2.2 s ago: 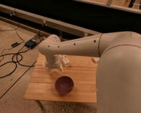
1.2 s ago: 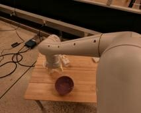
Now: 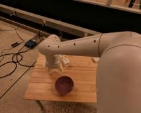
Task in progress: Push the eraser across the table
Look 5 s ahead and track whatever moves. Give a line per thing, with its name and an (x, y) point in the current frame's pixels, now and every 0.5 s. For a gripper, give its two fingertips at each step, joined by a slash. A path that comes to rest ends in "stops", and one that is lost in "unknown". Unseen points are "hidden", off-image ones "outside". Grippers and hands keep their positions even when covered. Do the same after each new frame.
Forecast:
robot's right gripper: (49, 75)/(63, 73) (49, 75)/(63, 73) (51, 75)/(65, 74) (63, 73)/(76, 74) (78, 77)/(90, 81) (88, 84)/(101, 90) (92, 83)/(104, 90) (93, 82)/(105, 88) (93, 81)/(105, 88) (93, 80)/(105, 86) (95, 79)/(107, 86)

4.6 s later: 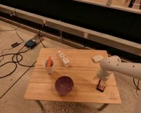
black eraser with orange label: (102, 84) (102, 84) (102, 84) (102, 84) (99, 83) (95, 82) (90, 81) (86, 80) (82, 79) (77, 79) (71, 80)
robot's right gripper: (94, 80)/(105, 86) (95, 79)/(107, 85) (96, 79)/(108, 85) (96, 80)/(107, 86) (92, 79)/(103, 84) (88, 78)/(98, 83) (83, 77)/(94, 81) (79, 76)/(89, 80) (74, 77)/(84, 80) (68, 77)/(79, 80) (62, 76)/(73, 78)

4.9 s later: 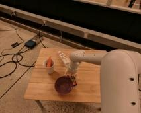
black eraser with orange label: (72, 80) (69, 80) (66, 81) (65, 81) (65, 81) (65, 81) (65, 81) (62, 81) (59, 82) (55, 82) (52, 82)
purple bowl: (64, 86) (63, 87) (62, 88) (61, 88) (61, 88) (61, 88) (61, 89) (60, 89) (60, 89) (59, 90) (58, 91)
robot's right gripper: (63, 76)/(73, 78) (56, 77)/(67, 78) (60, 74)/(71, 76) (67, 74)/(78, 76) (68, 78)/(78, 80) (66, 79)/(77, 81) (62, 80)/(73, 82) (58, 81)/(70, 82) (55, 81)/(66, 82) (52, 82)/(63, 83) (48, 83)/(59, 83)

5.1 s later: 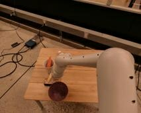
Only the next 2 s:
black eraser with orange label: (51, 82) (50, 83) (47, 83) (44, 84) (41, 85)
robot's right gripper: (48, 83)/(59, 83) (46, 83)/(57, 83) (43, 83)/(55, 83) (40, 85)/(51, 83) (35, 87)/(47, 85)

